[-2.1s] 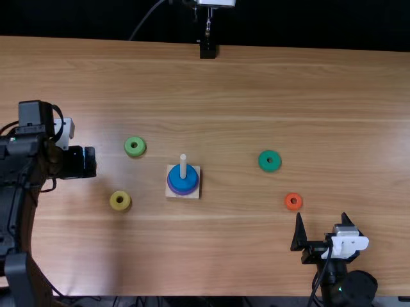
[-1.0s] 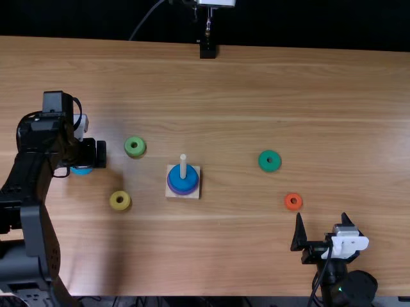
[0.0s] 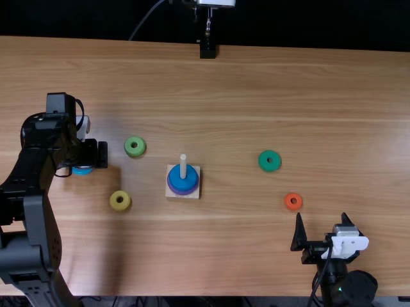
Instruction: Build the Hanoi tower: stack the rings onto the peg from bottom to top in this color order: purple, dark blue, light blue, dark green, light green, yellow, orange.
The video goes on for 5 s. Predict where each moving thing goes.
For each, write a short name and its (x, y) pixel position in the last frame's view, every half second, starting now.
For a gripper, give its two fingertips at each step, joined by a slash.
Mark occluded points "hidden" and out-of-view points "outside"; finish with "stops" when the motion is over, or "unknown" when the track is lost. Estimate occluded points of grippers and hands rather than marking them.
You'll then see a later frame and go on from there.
light blue ring: (82, 164) (82, 164) (84, 163) (89, 162) (94, 160) hidden hidden hidden hidden hidden hidden
robot's left gripper: (65, 163)/(102, 161) (66, 164)/(102, 162) (71, 164)/(96, 162) (66, 158)/(93, 156) (65, 162)/(94, 160) (111, 161)/(140, 165) (142, 150)/(171, 156) (164, 152)/(193, 159) (168, 153)/(196, 159) (171, 155)/(199, 162) (169, 154)/(205, 162)

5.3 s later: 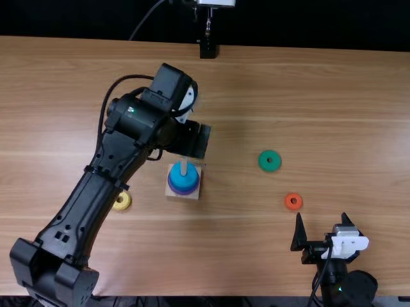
robot's left gripper: (165, 135)/(204, 142) (100, 113)/(145, 112) (64, 128)/(109, 123) (55, 174)/(102, 175) (63, 208)/(106, 209) (63, 209)/(106, 211) (65, 213)/(107, 214) stops
robot's right gripper: (298, 214)/(341, 213) (298, 214)/(341, 213) (298, 214)/(341, 213) (298, 214)/(341, 213) (298, 214)/(341, 213) (298, 214)/(341, 213) (298, 214)/(341, 213) (298, 214)/(341, 213) (298, 214)/(341, 213) (298, 214)/(341, 213) (313, 208)/(362, 207)

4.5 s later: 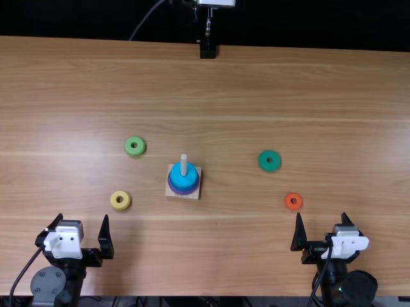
dark green ring: (270, 161) (270, 161) (270, 161) (270, 161) (270, 161) (270, 161) (270, 161) (269, 161) (267, 159) (261, 156) hidden
robot's right gripper: (298, 214)/(341, 213) (311, 210)/(359, 209) (307, 182)/(351, 184) (273, 151)/(314, 153) (261, 158)/(298, 160) (253, 156)/(289, 158) (248, 158)/(283, 159) (246, 159)/(280, 160) (257, 158)/(279, 158) (243, 150)/(266, 148) (231, 158)/(255, 153)

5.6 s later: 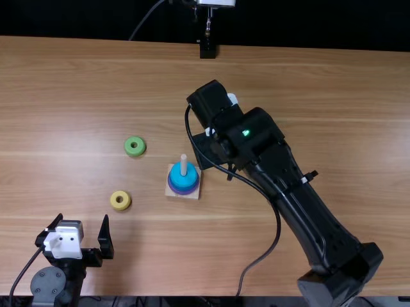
robot's right gripper: (199, 150)/(225, 141) (188, 151)/(214, 140) (174, 152)/(199, 140) (171, 154)/(196, 142) (167, 159)/(191, 146) (166, 160)/(191, 148) (163, 162)/(194, 146) (152, 153)/(189, 135) (203, 108)/(245, 100) (272, 99)/(315, 102) (331, 130)/(377, 140)

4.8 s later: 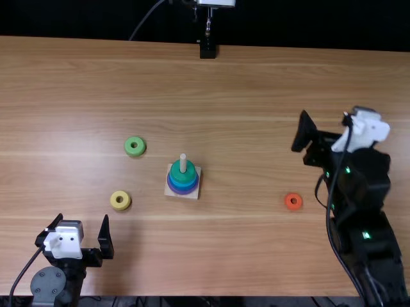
robot's left gripper: (65, 215)/(107, 217) (65, 215)/(107, 217) (65, 215)/(107, 217) (65, 215)/(108, 217) (65, 215)/(107, 217) (65, 215)/(107, 217) (65, 215)/(107, 217) (65, 215)/(108, 217) (55, 211)/(101, 212) (56, 165)/(103, 165) (91, 142)/(132, 145)
robot's right gripper: (306, 111)/(351, 118) (327, 160)/(377, 163) (311, 200)/(357, 202) (306, 208)/(349, 211) (305, 209)/(348, 211) (304, 213)/(346, 215) stops

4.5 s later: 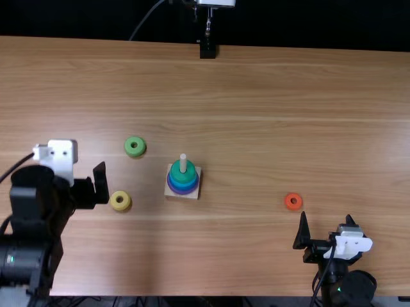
robot's left gripper: (58, 162)/(105, 163) (94, 141)/(135, 144) (111, 140)/(148, 148) (119, 142)/(153, 152) (120, 140)/(154, 149) (120, 141)/(154, 151) (122, 143)/(153, 153) (131, 146)/(150, 152) (125, 147)/(145, 153) (122, 138)/(144, 145) (142, 146)/(165, 155)

